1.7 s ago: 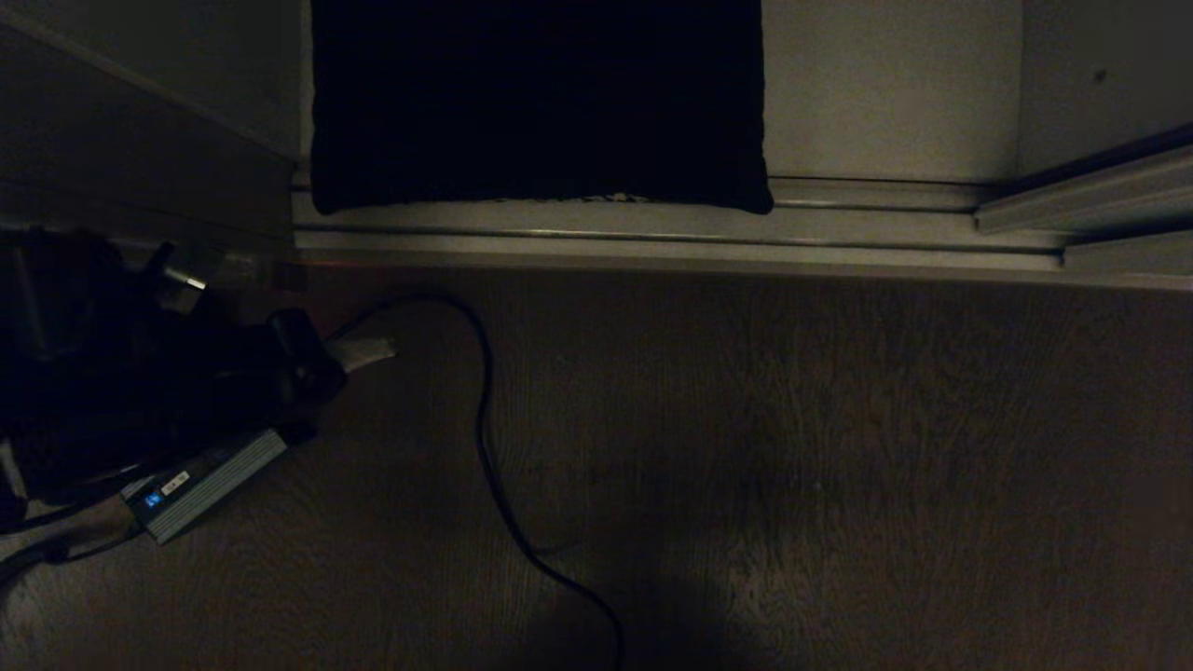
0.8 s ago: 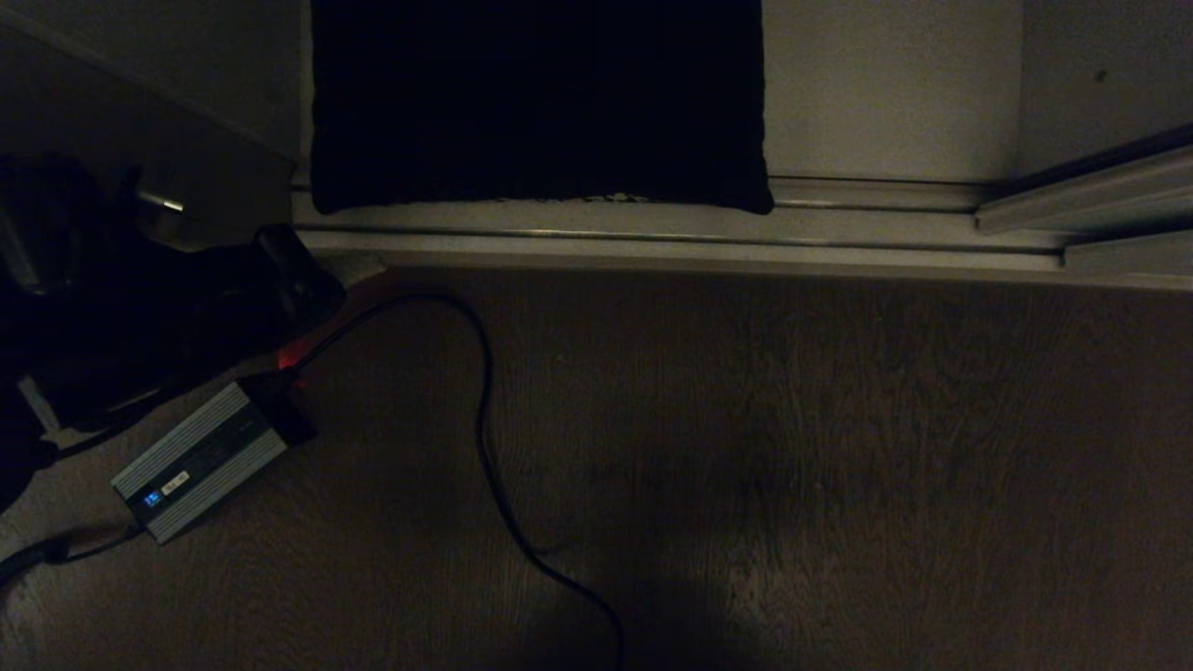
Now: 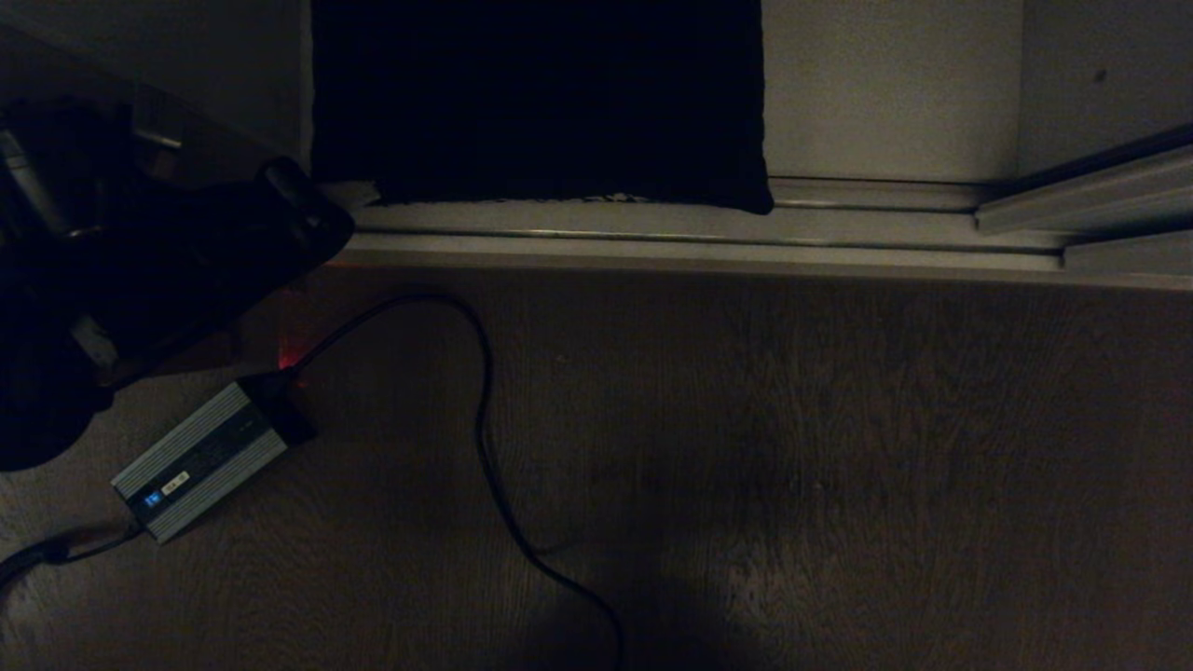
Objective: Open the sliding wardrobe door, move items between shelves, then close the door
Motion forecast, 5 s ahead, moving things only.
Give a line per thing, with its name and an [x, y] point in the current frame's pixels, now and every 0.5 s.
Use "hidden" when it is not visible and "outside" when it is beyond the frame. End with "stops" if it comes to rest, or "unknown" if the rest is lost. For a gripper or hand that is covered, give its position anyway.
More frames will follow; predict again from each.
robot's left gripper: [324, 192] [325, 166] [329, 166] [313, 158] [308, 161] [311, 180] [307, 190] [297, 188] [313, 196] [331, 169] [340, 143]

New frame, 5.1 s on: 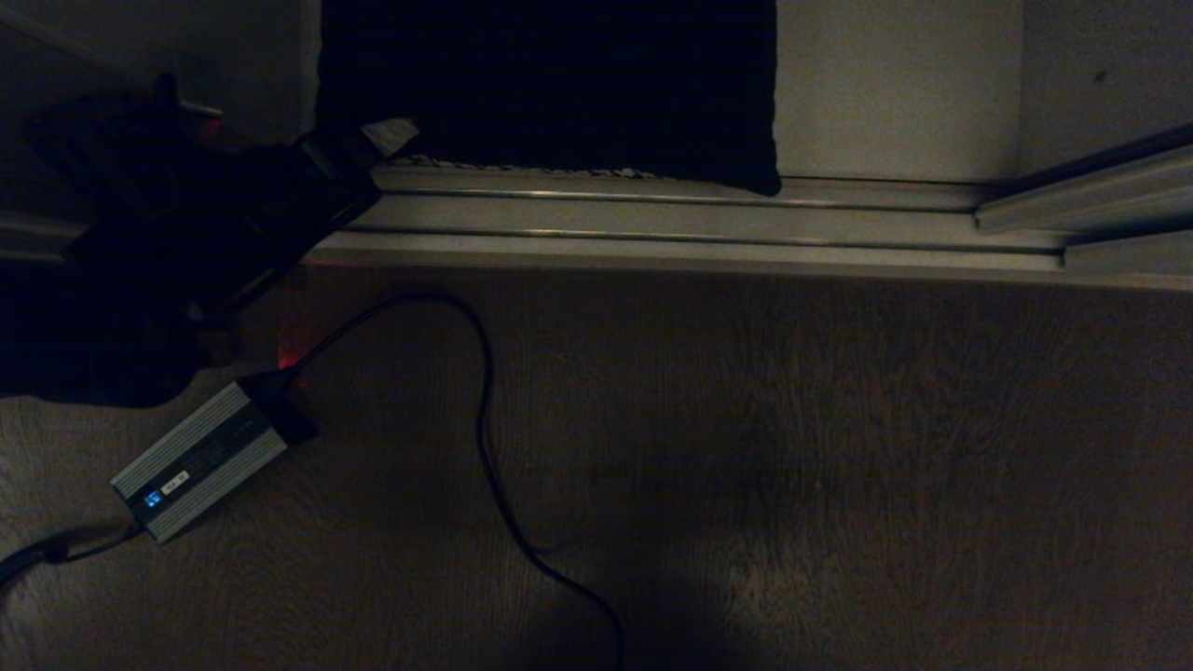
black and houndstooth cushion: [548, 80] [558, 77] [560, 76] [596, 70] [630, 72] [635, 82] [642, 83] [654, 78] [651, 82] stops
robot's left gripper: [342, 142] [361, 129] [367, 131] [408, 133] [476, 160] [495, 212] [491, 217] [515, 202] stops

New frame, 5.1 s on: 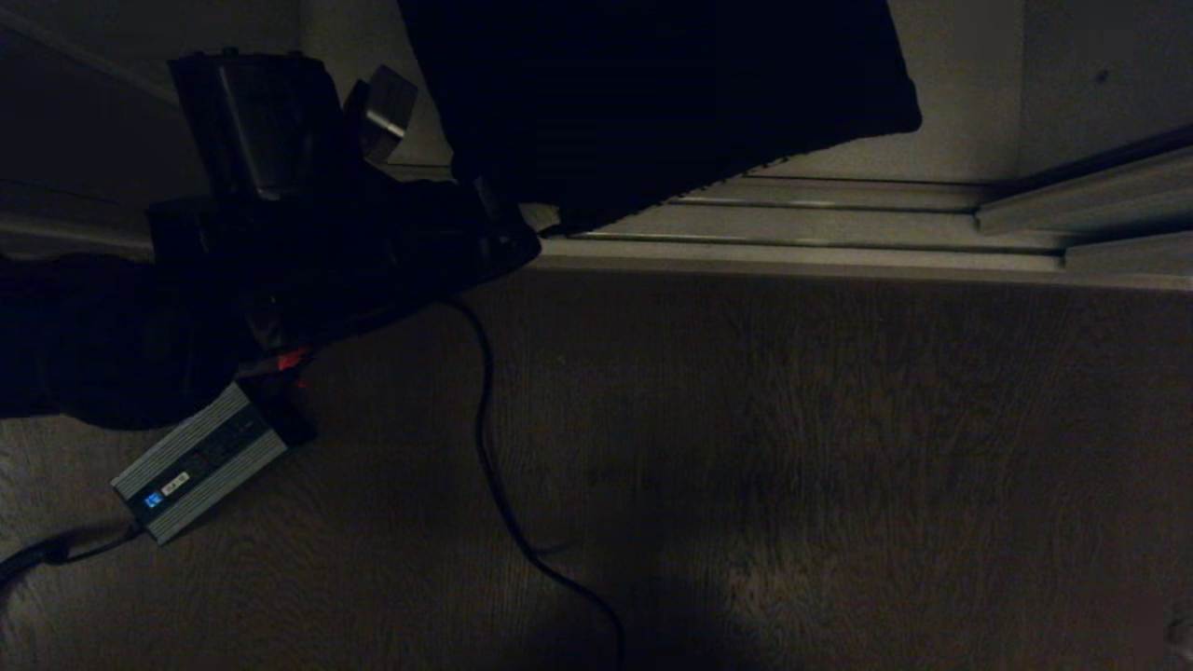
black and houndstooth cushion: [649, 89] [654, 89] [660, 89] [662, 89] [667, 89] [668, 89] [671, 88] [675, 96] [677, 108] stops
robot's left gripper: [515, 208] [535, 210] [544, 217] [550, 220] [561, 221] [571, 223] [573, 217] [579, 243] [586, 262] stops
robot's right gripper: outside [1126, 528] [1040, 433] [1000, 377] [976, 345] [954, 275] [925, 265] [931, 233] [939, 208] [949, 177] [966, 143]

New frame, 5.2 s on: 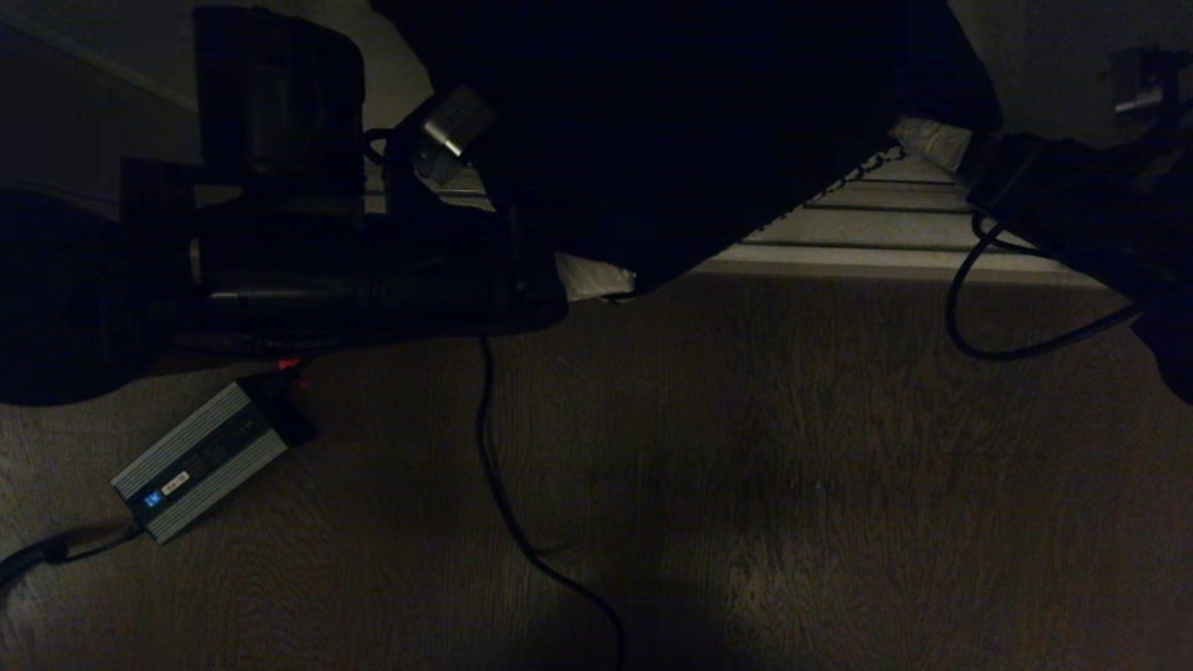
black and houndstooth cushion: [680, 112] [673, 123] [671, 125] [671, 127] [710, 128] [730, 143] [780, 157] [821, 178] [837, 250] [847, 334] [865, 340]
robot's left gripper: [582, 274] [586, 309] [592, 314] [594, 308] [598, 272] [591, 268] [594, 256] [568, 246] [501, 285] [488, 317] [575, 251]
robot's right gripper: [972, 131] [983, 128] [987, 121] [971, 146] [958, 210] [953, 262] [994, 287] [1123, 309] outside outside outside

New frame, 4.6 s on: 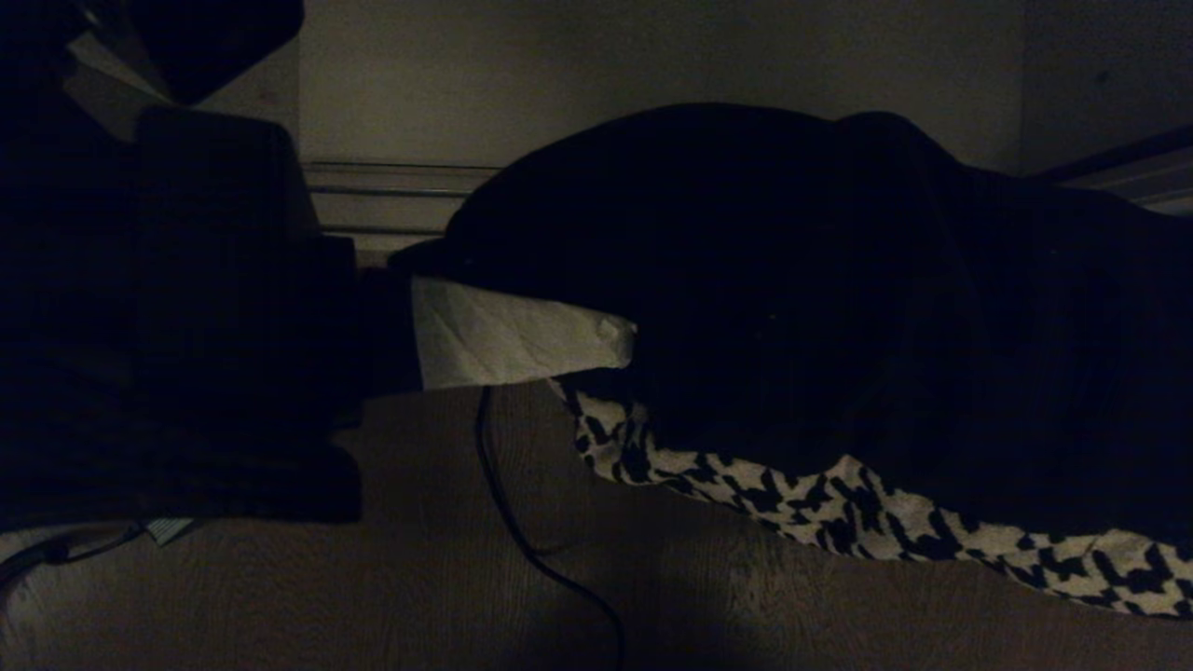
black and houndstooth cushion: [858, 347] [867, 339] [876, 333] [873, 330] [842, 293] [723, 314] [604, 334] [542, 352] [544, 367] [564, 373] [618, 363]
robot's left gripper: [513, 318] [580, 235] [571, 205] [510, 245] [383, 152] outside outside outside [440, 54] [420, 302] [551, 245]

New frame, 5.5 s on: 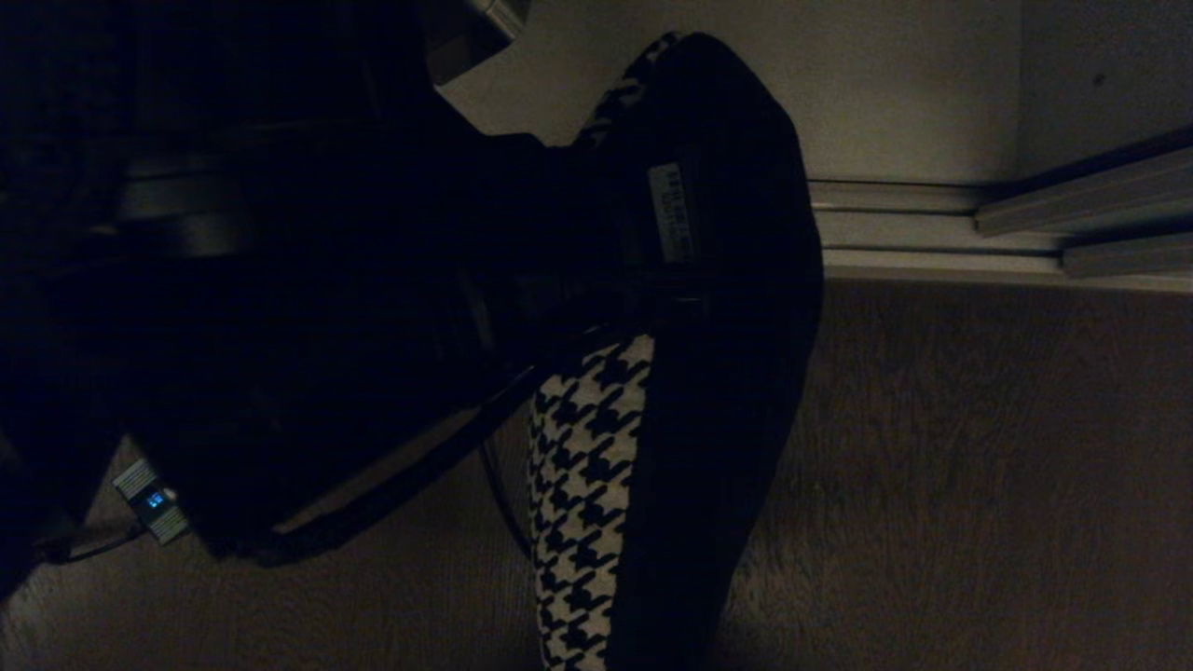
black and houndstooth cushion: [669, 354] [717, 330] [742, 326] [752, 320] [763, 311] [808, 336] [821, 345] [834, 354] stops
robot's left gripper: [634, 188] [700, 104] [723, 84] [738, 75] [741, 15] [825, 27] [857, 49] [854, 96] [856, 100] [866, 93] [868, 83]
robot's right gripper: outside outside [1124, 435] [1128, 423] [1030, 439] [996, 414] [1014, 322] [1174, 250] [1141, 339] [1015, 395] [942, 417]

